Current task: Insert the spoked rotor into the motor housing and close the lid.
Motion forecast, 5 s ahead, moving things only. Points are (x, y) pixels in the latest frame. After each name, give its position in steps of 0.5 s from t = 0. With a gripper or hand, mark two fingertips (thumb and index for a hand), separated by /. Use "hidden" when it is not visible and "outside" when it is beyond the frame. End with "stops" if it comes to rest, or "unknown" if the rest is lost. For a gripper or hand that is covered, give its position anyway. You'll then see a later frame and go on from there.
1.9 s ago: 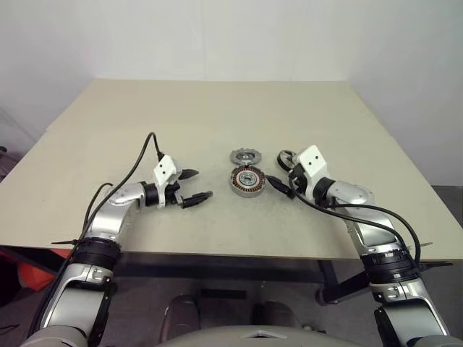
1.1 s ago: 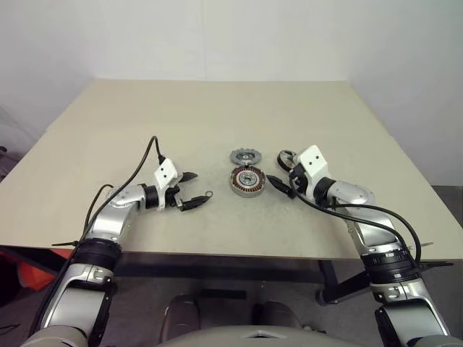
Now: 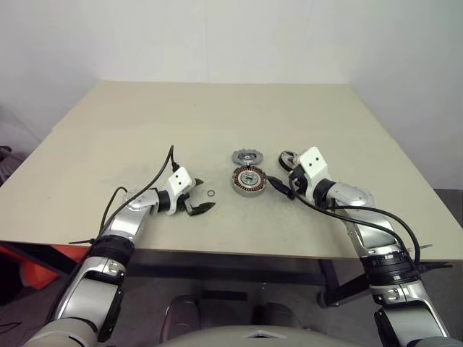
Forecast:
small metal washer: (211, 193) (212, 193) (209, 194) (207, 194) (203, 194) (212, 174) (239, 172) (250, 178) (257, 180) stops
spoked rotor: (293, 163) (294, 163) (292, 162) (289, 161) (284, 161) (290, 162) (294, 163) (298, 164) stops
left gripper: (204, 181)/(216, 204) (208, 181)/(221, 200) (206, 178)/(220, 197) (204, 184)/(214, 197) (203, 190)/(206, 195) (213, 172)/(215, 175) (239, 170)/(242, 173) (250, 175)/(252, 179) (257, 178)/(259, 182) (257, 178)/(259, 181) (255, 172)/(260, 183)
right gripper: (265, 176)/(288, 158) (266, 176)/(289, 158) (264, 177)/(287, 160) (263, 177)/(287, 160) (263, 176)/(287, 160) (270, 205)/(289, 184) (271, 213)/(290, 192) (272, 211)/(294, 191) (274, 209)/(296, 190) (274, 207)/(296, 188) (273, 205)/(295, 186)
human hand: outside outside outside outside (439, 119)/(446, 137) (455, 123)/(456, 139) (462, 130)/(462, 145) stops

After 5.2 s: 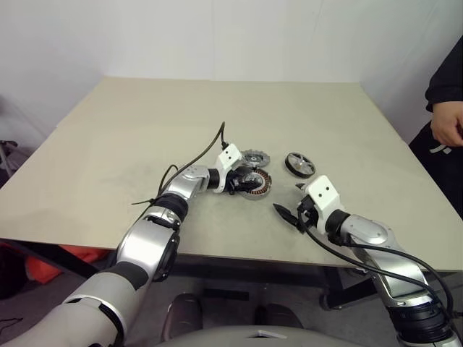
left gripper: (254, 169)/(261, 184) (234, 162)/(243, 173) (210, 152)/(222, 160) (200, 152)/(213, 158) (196, 151)/(210, 158) (197, 152)/(210, 158) (199, 153)/(212, 160) (198, 155)/(211, 162) (196, 156)/(209, 163) (198, 157)/(211, 163) (202, 157)/(215, 165)
right gripper: (273, 204)/(295, 185) (265, 189)/(280, 177) (255, 172)/(261, 167) (248, 176)/(252, 171) (242, 177)/(246, 174) (246, 170)/(250, 167) (253, 167)/(256, 164) (248, 171)/(251, 168) (247, 166)/(250, 164) (271, 160)/(273, 160) (306, 157)/(306, 161)

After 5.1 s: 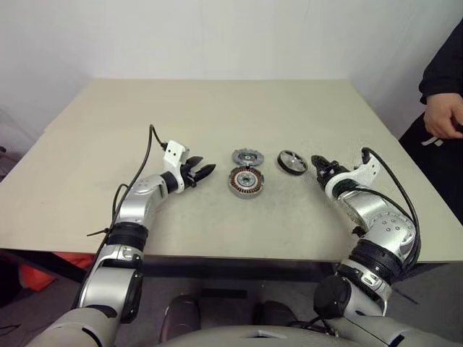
spoked rotor: (292, 163) (293, 163) (289, 159) (263, 159) (248, 165) (247, 170) (246, 173) (247, 173) (248, 173) (248, 173) (247, 178)
left gripper: (203, 158)/(216, 165) (200, 158)/(212, 165) (198, 156)/(210, 164) (198, 157)/(210, 164) (196, 159)/(209, 166) stops
right gripper: (313, 156)/(313, 161) (298, 164)/(301, 171) (296, 157)/(298, 163) (273, 157)/(273, 163) (258, 163)/(258, 169) (256, 168)/(256, 176) (258, 165)/(260, 176) (266, 156)/(275, 163) (252, 164)/(270, 155) (242, 173)/(260, 162) (243, 178)/(260, 167)
human hand: (462, 124)/(461, 137) (462, 124)/(462, 137) (462, 122)/(462, 136) (462, 121)/(462, 135) (462, 122)/(461, 135) (462, 127)/(461, 140) (462, 132)/(461, 145) (462, 136)/(460, 148) (462, 141)/(460, 153) (462, 138)/(460, 151) (462, 137)/(460, 149)

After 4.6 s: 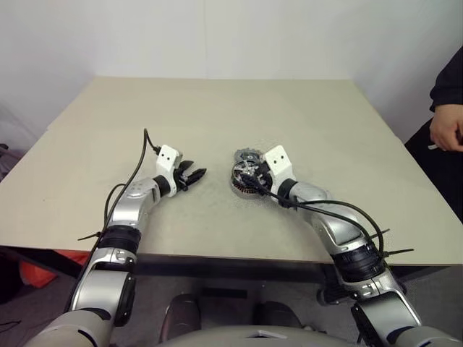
spoked rotor: (248, 173) (247, 179) (247, 179) (247, 179) (246, 178) (245, 178) (242, 177) (242, 167) (247, 161) (222, 170) (211, 174)
motor housing with copper coils: (248, 182) (247, 182) (247, 182) (247, 182) (246, 181) (245, 181) (242, 180) (240, 170) (246, 165) (222, 173) (211, 177)
grey motor lid: (250, 157) (249, 157) (249, 157) (249, 157) (248, 156) (247, 156) (243, 156) (252, 150) (267, 158) (251, 175) (246, 182)
left gripper: (194, 162)/(206, 168) (193, 160)/(205, 168) (193, 162)/(205, 168) (192, 162)/(205, 168) (193, 162)/(206, 168) (194, 163)/(207, 168) (194, 163)/(207, 168) (194, 165)/(207, 171) (190, 166)/(204, 171) (165, 167)/(180, 172) (156, 167)/(172, 171)
right gripper: (240, 175)/(258, 164) (243, 179)/(260, 168) (238, 172)/(255, 163) (245, 163)/(260, 149) (249, 166)/(265, 169) (252, 169)/(268, 185) (255, 175)/(262, 181) (251, 173)/(255, 175) (248, 163)/(252, 166) (223, 174)/(226, 172) (209, 179)/(213, 167)
human hand: (462, 137)/(460, 150) (462, 137)/(460, 148) (462, 137)/(460, 149) (462, 138)/(460, 149) (462, 145)/(461, 156) (462, 150)/(461, 161) (462, 150)/(460, 159) (454, 140)/(451, 148) (462, 150)/(459, 159) outside outside

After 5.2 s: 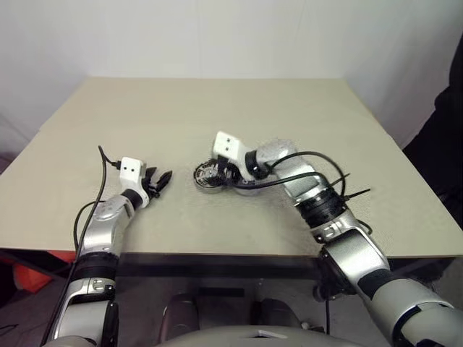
grey motor lid: (246, 182) (247, 183) (246, 183) (244, 183) (243, 182) (246, 172) (213, 172) stops
left gripper: (157, 167)/(172, 171) (181, 163)/(194, 168) (177, 163)/(190, 170) (174, 164)/(186, 171) (171, 165)/(184, 172) (170, 166)/(183, 173) (169, 166)/(182, 173) (169, 167)/(182, 174) stops
right gripper: (206, 180)/(211, 162) (253, 166)/(258, 173) (251, 174)/(259, 185) (249, 182)/(259, 197) (244, 177)/(255, 197) (245, 151)/(256, 174) (186, 159)/(199, 176) (194, 177)/(212, 164) (200, 176)/(219, 160) (202, 176)/(221, 160) (204, 176)/(224, 160)

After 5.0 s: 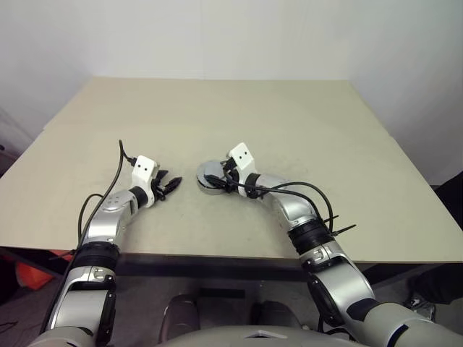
left gripper: (169, 171)/(182, 177) (169, 171)/(182, 177) (169, 171)/(182, 177) (169, 172)/(182, 178) (169, 173)/(182, 180) (204, 166)/(207, 168) (207, 167)/(210, 169) stops
right gripper: (204, 176)/(224, 160) (205, 177)/(223, 160) (203, 179)/(222, 162) (203, 179)/(221, 162) (203, 179)/(221, 162) (203, 179)/(221, 162) (204, 180)/(221, 162) (205, 181)/(221, 163) (216, 174)/(234, 159) (235, 164)/(255, 152) (231, 172)/(246, 187)

